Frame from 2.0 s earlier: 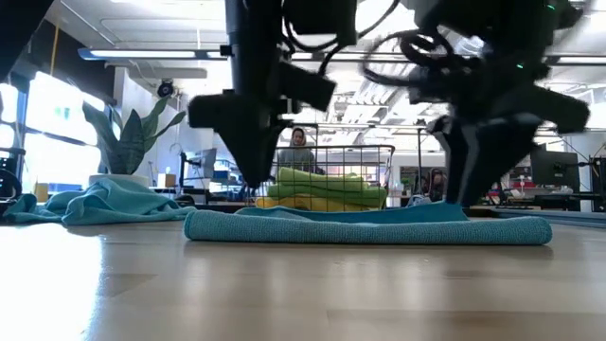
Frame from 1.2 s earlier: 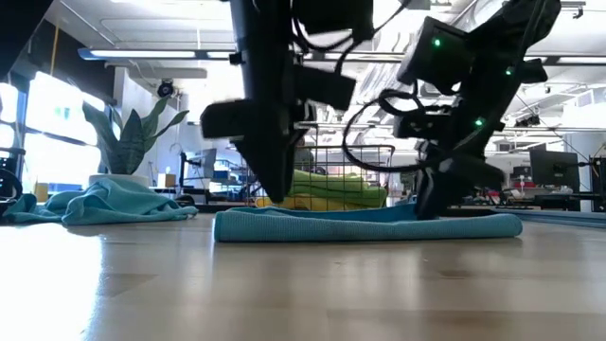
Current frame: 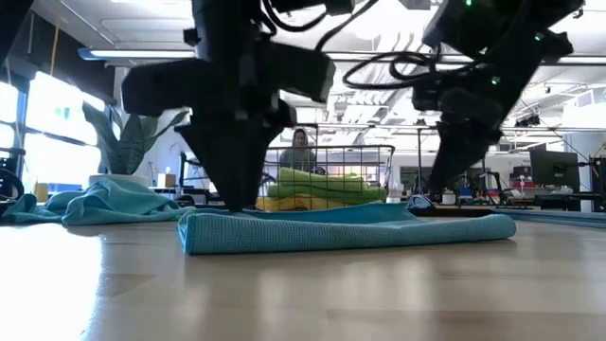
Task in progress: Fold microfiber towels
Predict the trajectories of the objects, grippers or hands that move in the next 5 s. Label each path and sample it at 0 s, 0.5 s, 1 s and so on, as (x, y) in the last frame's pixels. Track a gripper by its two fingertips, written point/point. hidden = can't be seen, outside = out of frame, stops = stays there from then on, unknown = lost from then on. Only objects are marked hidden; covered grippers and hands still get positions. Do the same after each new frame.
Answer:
blue microfiber towel: (347, 228) (348, 229) (354, 232) (362, 234) (369, 234) (372, 233) (374, 233) (378, 234) (389, 231) (414, 224) (439, 216)
robot's left gripper: (247, 210)/(236, 216) (222, 248)/(213, 256) (246, 258)/(241, 266) (280, 253)/(279, 259) (277, 254)/(276, 260) (278, 254)/(277, 260) (280, 254)/(279, 260) (283, 253)/(282, 259) (305, 232)/(304, 236) (281, 144)/(275, 138) (224, 95)/(210, 85)
robot's right gripper: (427, 188)/(430, 190) (431, 198)/(436, 203) (444, 214)/(456, 228) (468, 224)/(475, 233) (484, 231)/(489, 237) (475, 214)/(478, 221) (489, 230)/(496, 235) (491, 227)/(494, 234) (499, 234)/(500, 235) (520, 198)/(520, 198) (476, 180)/(476, 180)

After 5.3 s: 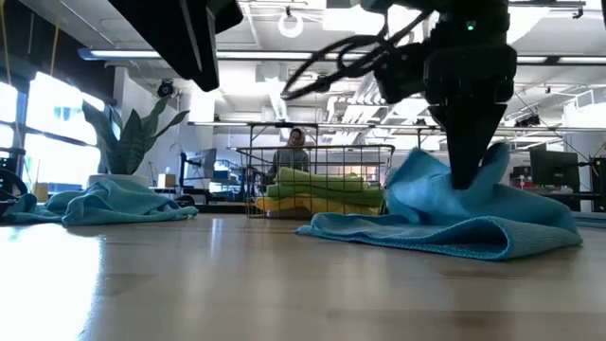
blue microfiber towel: (454, 211) (453, 207) (434, 201) (421, 203) (406, 203) (334, 203) (306, 211) (285, 225) (270, 239) (270, 241) (277, 235)
robot's left gripper: (212, 94)/(196, 85) (189, 87)/(167, 78) (196, 84)/(175, 77) (268, 132)/(264, 133) (292, 189)/(297, 191) (291, 227)/(295, 234) (279, 246)/(282, 254) (260, 247)/(258, 256) (237, 153)/(230, 147) (305, 146)/(311, 141) (327, 195)/(334, 191)
robot's right gripper: (463, 187)/(463, 187) (442, 170)/(442, 170) (410, 139)/(410, 140) (404, 140)/(404, 140) (401, 141)/(401, 141) (333, 144)/(333, 144) (289, 159)/(289, 159) (264, 145)/(278, 155) (351, 144)/(356, 149) (365, 214)/(370, 207) (370, 239)/(374, 231)

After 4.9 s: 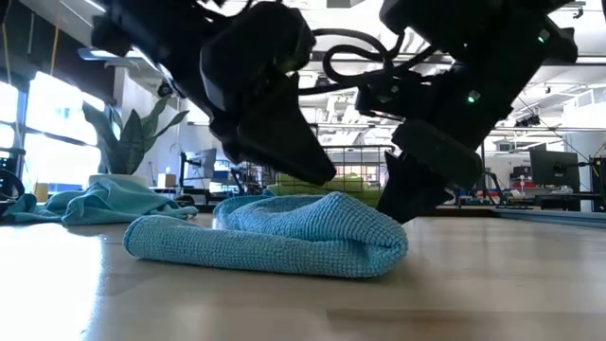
blue microfiber towel: (276, 238) (281, 225) (264, 231) (253, 233) (248, 232) (239, 231) (241, 234) (241, 236) (247, 236) (276, 229) (297, 230)
robot's left gripper: (327, 185)/(334, 181) (254, 197)/(246, 175) (143, 242)/(128, 238) (136, 243)/(125, 250) (135, 242)/(123, 248) (172, 189)/(149, 182) (140, 187)/(108, 193) (188, 135)/(126, 146) (177, 237)/(107, 272) (287, 228)/(277, 255) (260, 221)/(238, 245)
robot's right gripper: (371, 238)/(375, 229) (368, 240)/(373, 231) (366, 240)/(371, 232) (364, 219)/(365, 212) (366, 191)/(365, 188) (359, 226)/(359, 215) (364, 228)/(363, 217) (320, 152)/(317, 156) (324, 215)/(315, 212) (366, 259)/(352, 241) (375, 194)/(362, 190)

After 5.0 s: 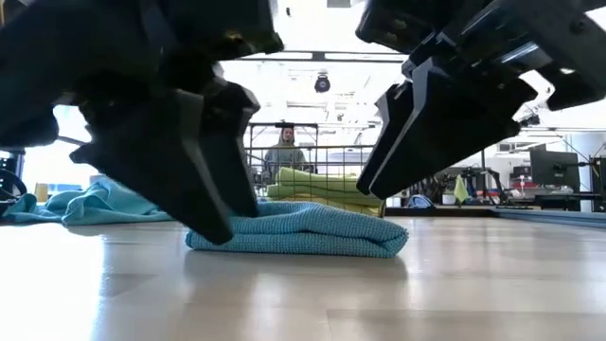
blue microfiber towel: (297, 230) (295, 232) (292, 232) (289, 232) (297, 206) (308, 174) (316, 153) (320, 148) (325, 144) (317, 145) (318, 158)
robot's left gripper: (260, 221)/(238, 245) (247, 228)/(224, 255) (246, 236)/(227, 265) (244, 240)/(237, 253) (250, 173)/(250, 173) (298, 86)/(298, 86) (314, 98)/(314, 98) (310, 106)/(310, 107) (313, 114)/(313, 115) (312, 121)/(312, 122) (309, 142)/(309, 142)
robot's right gripper: (375, 194)/(362, 190) (365, 252)/(353, 239) (368, 287)/(355, 265) (360, 275)/(360, 274) (364, 184)/(364, 183) (355, 108)/(355, 108) (356, 125)/(356, 125) (351, 117)/(351, 117) (352, 120)/(352, 120) (346, 138)/(346, 138) (345, 146)/(346, 145)

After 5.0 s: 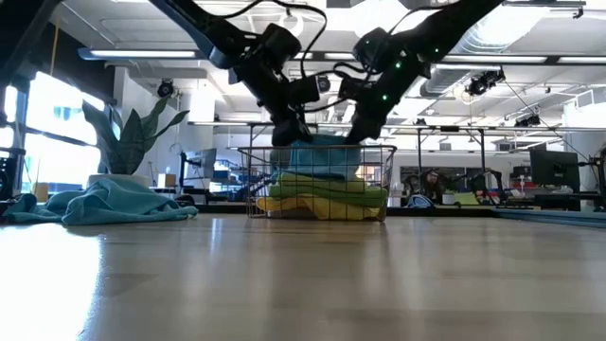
blue microfiber towel: (104, 205) (104, 205) (104, 205) (104, 205) (104, 208) (171, 213) (197, 215) (206, 215) stops
plant in white pot: (125, 156) (125, 156) (125, 156) (125, 156) (114, 157) stops
robot's left gripper: (309, 142)/(309, 142) (299, 136)/(301, 142) (267, 134)/(270, 141) (202, 146)/(205, 150) (119, 205)/(121, 210) (178, 221)/(179, 222) (254, 158)/(251, 152) (184, 179)/(175, 180) (156, 193)/(144, 195) (161, 226)/(156, 236) (154, 225)/(150, 234)
robot's right gripper: (345, 146)/(346, 145) (350, 147)/(354, 139) (363, 131)/(368, 124) (365, 115)/(367, 116) (368, 103)/(366, 106) (386, 90)/(378, 96) (402, 72)/(384, 79) (342, 130)/(334, 120) (315, 179)/(311, 165) (314, 182)/(312, 170) (315, 184)/(312, 173)

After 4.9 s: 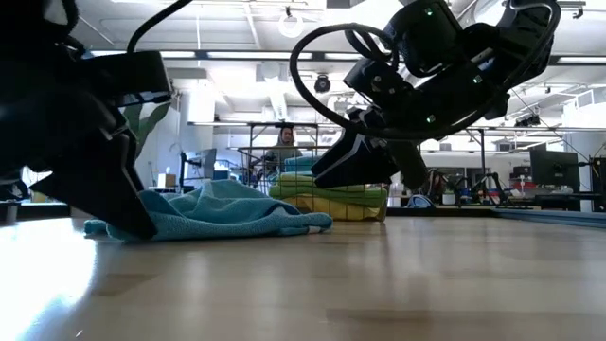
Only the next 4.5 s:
blue microfiber towel: (207, 214) (206, 205) (205, 195) (212, 184) (223, 172) (235, 159) (231, 158) (226, 157) (259, 161) (301, 147)
robot's left gripper: (157, 228)/(154, 240) (148, 211)/(145, 219) (174, 175)/(173, 176) (216, 102)/(216, 102) (236, 105)/(236, 105) (250, 64)/(250, 64) (241, 58)/(241, 57) (230, 49)/(230, 49) (217, 87)/(216, 86) (249, 59)/(248, 59)
robot's right gripper: (315, 184)/(312, 173) (316, 186)/(313, 175) (321, 192)/(315, 181) (315, 179)/(307, 170) (321, 173)/(308, 164) (314, 204)/(304, 190) (305, 209)/(301, 194) (307, 215)/(305, 207) (328, 212)/(328, 212) (372, 98)/(372, 98)

